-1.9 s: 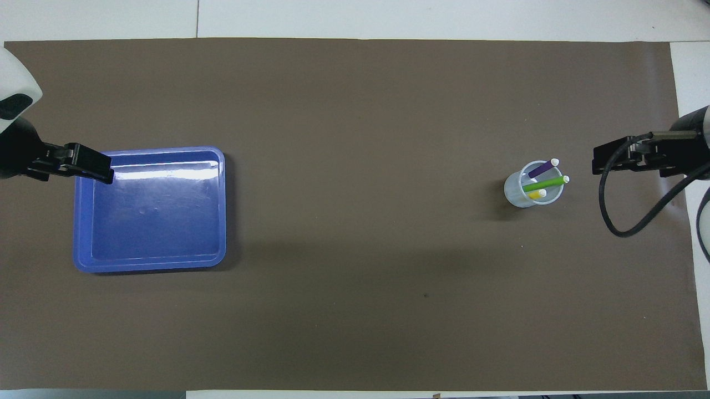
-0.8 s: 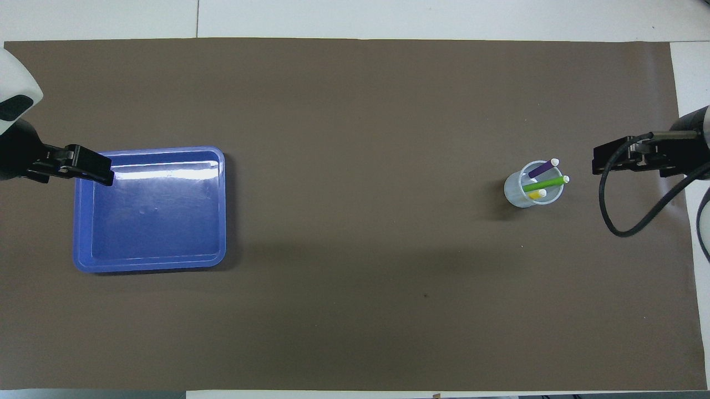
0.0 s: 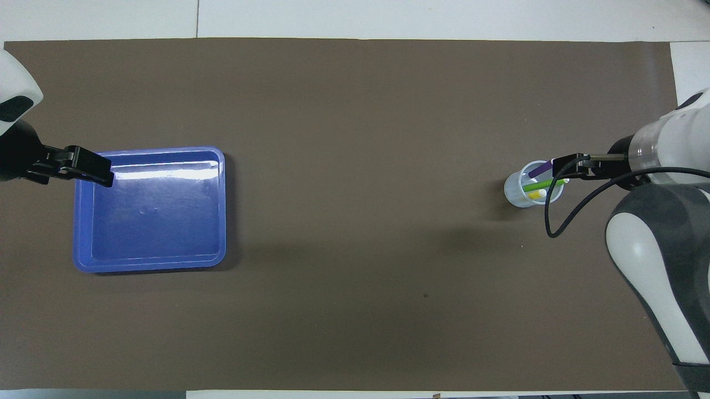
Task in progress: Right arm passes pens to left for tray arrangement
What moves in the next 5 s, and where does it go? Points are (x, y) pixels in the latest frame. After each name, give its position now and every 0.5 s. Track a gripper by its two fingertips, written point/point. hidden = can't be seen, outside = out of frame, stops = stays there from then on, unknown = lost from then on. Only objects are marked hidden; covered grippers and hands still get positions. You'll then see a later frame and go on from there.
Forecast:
yellow pen: (531, 194) (531, 194) (531, 194) (531, 194) (557, 192) (519, 197) (405, 204) (327, 193) (285, 181) (270, 182) (268, 183)
robot's left gripper: (106, 179)/(45, 177) (110, 180)/(50, 177) (109, 179)/(48, 177) (112, 180)/(52, 177) (130, 177)/(73, 186) (158, 132)/(119, 174) (169, 102)/(159, 166) (196, 108)/(190, 173) (221, 128)/(215, 194) (257, 148)/(249, 214) (269, 161)/(262, 222)
robot's right gripper: (603, 179)/(552, 176) (570, 188)/(527, 185) (547, 189)/(526, 189) (542, 186)/(534, 186) (575, 182)/(566, 181) (563, 181)/(554, 180) (458, 176)/(451, 170) (348, 192)/(340, 185) (320, 169)/(312, 160) (298, 178)/(290, 169) (298, 177)/(290, 169)

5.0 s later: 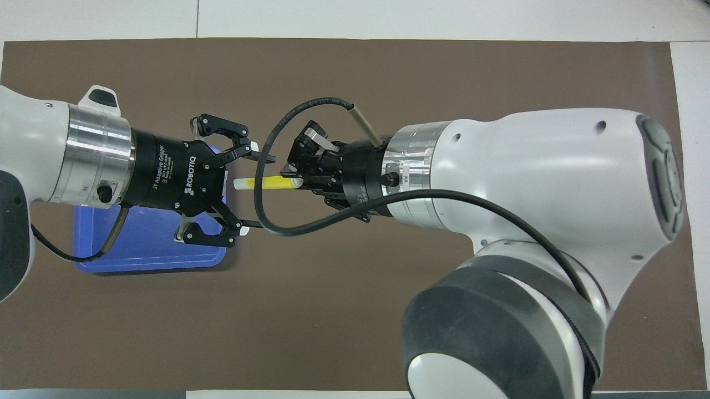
yellow pen: (268, 183) (268, 183) (268, 183) (268, 180) (267, 174) (256, 168) (204, 200) (170, 204) (171, 188) (179, 194) (183, 201)
robot's left gripper: (269, 161)/(262, 222) (269, 162)/(266, 211) (270, 165)/(268, 201) (270, 175)/(270, 187) (268, 169)/(268, 181) (252, 162)/(251, 174) (208, 188)/(204, 196) (172, 195)/(165, 198) (176, 184)/(168, 186) (188, 192)/(181, 193) (187, 197)/(180, 198)
robot's right gripper: (298, 177)/(290, 169) (298, 177)/(290, 169) (298, 177)/(290, 169) (299, 174)/(291, 166) (321, 181)/(297, 157) (434, 168)/(386, 139) (542, 146)/(491, 139) (575, 149)/(529, 149) (578, 155)/(534, 158) (568, 163)/(532, 165) (552, 161)/(543, 162)

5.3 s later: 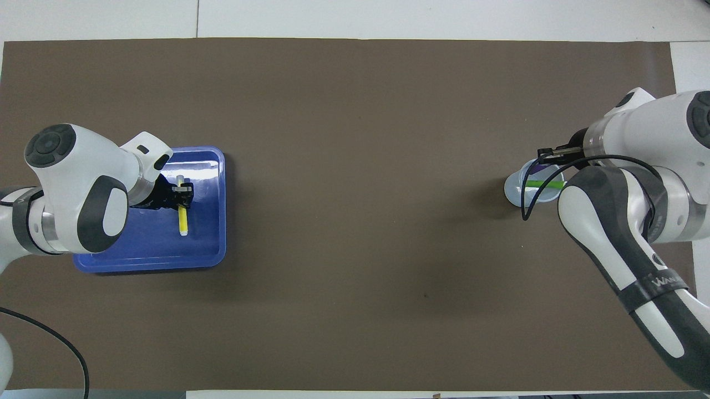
purple pen: (535, 171) (546, 166) (497, 157) (431, 151) (333, 140) (284, 136) (265, 142) stops
robot's left gripper: (186, 202)/(179, 204) (191, 205)/(173, 208) (198, 201)/(159, 206) (184, 178)/(143, 188) (178, 135)/(147, 175) (200, 122)/(194, 185) (239, 120)/(250, 180) (242, 117)/(254, 176) (253, 118)/(262, 177) (256, 118)/(265, 169) (267, 132)/(271, 154)
robot's right gripper: (552, 160)/(544, 161) (571, 153)/(562, 153) (532, 149)/(523, 146) (439, 148)/(432, 141) (363, 134)/(357, 125) (306, 131)/(301, 121) (294, 137)/(288, 127) (290, 141)/(283, 131) stops

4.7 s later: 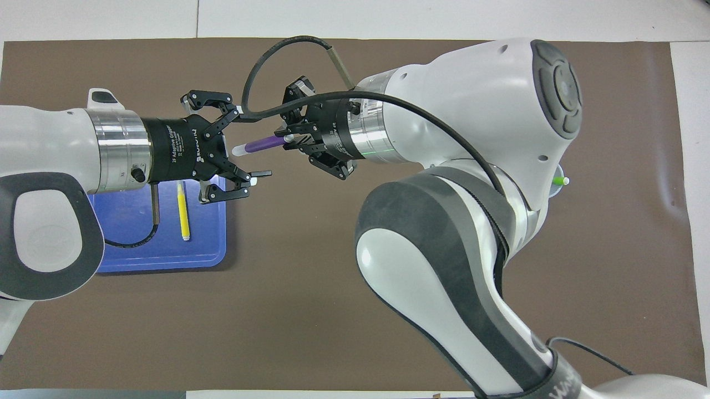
purple pen: (263, 144) (264, 144) (263, 143) (254, 134) (229, 158) (171, 190) (143, 203) (142, 208) (148, 211) stops
robot's left gripper: (260, 121)/(268, 163) (269, 137)/(271, 148) (269, 137)/(271, 148) (261, 127)/(263, 138) (235, 147)/(235, 156) (170, 176)/(165, 182) (146, 200)/(139, 202) (148, 206)/(141, 207) (148, 210)/(141, 211) (160, 205)/(123, 212) (155, 202)/(116, 210)
robot's right gripper: (290, 141)/(284, 131) (290, 141)/(284, 131) (291, 141)/(285, 131) (342, 149)/(308, 107) (458, 151)/(414, 130) (552, 158)/(508, 150) (579, 162)/(538, 159) (581, 178)/(542, 176) (579, 181)/(543, 178) (564, 180)/(547, 179) (551, 179)/(551, 179)

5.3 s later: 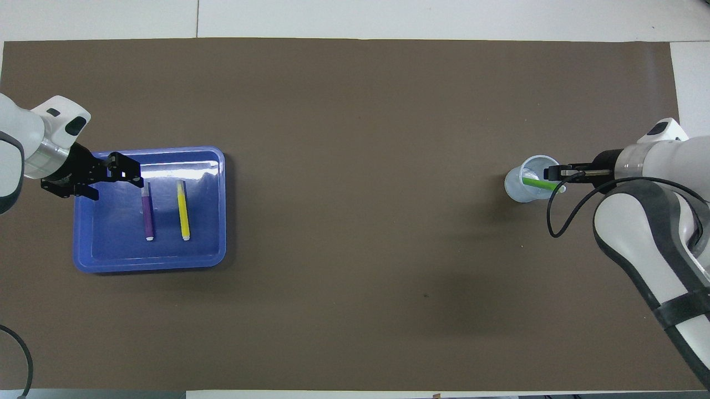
green pen: (540, 184) (540, 184) (540, 184) (540, 184) (540, 182) (547, 179) (528, 179) (462, 177) (372, 172) (316, 169) (283, 173)
robot's left gripper: (139, 183)/(97, 195) (154, 162)/(115, 192) (167, 122)/(151, 174) (177, 94)/(186, 149) (177, 95)/(187, 150) (182, 100)/(188, 155) (210, 108)/(203, 166) (230, 114)/(223, 173) (232, 116)/(224, 177) (246, 115)/(240, 179) (257, 123)/(252, 187)
robot's right gripper: (560, 175)/(546, 175) (566, 179)/(544, 183) (569, 182)/(547, 187) (565, 185)/(543, 191) (557, 187)/(550, 189) (562, 187)/(555, 190) (585, 196)/(576, 199) (490, 186)/(482, 185) (390, 189)/(381, 184) (331, 171)/(321, 166) (304, 183)/(294, 178)

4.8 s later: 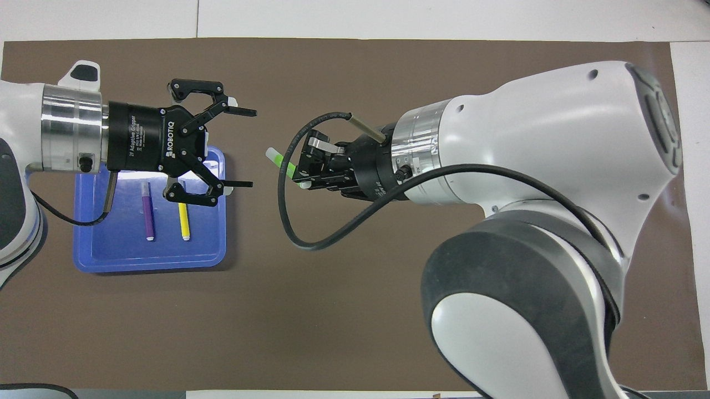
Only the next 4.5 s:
green pen: (288, 168) (275, 178) (271, 182) (271, 182) (271, 180) stops
robot's left gripper: (252, 115)/(249, 179) (255, 121)/(252, 185) (259, 133)/(253, 193) (265, 147)/(261, 183) (266, 163)/(264, 177) stops
robot's right gripper: (310, 179)/(301, 174) (296, 190)/(286, 185) (293, 193)/(283, 188) (291, 193)/(281, 188) (294, 187)/(284, 182) stops

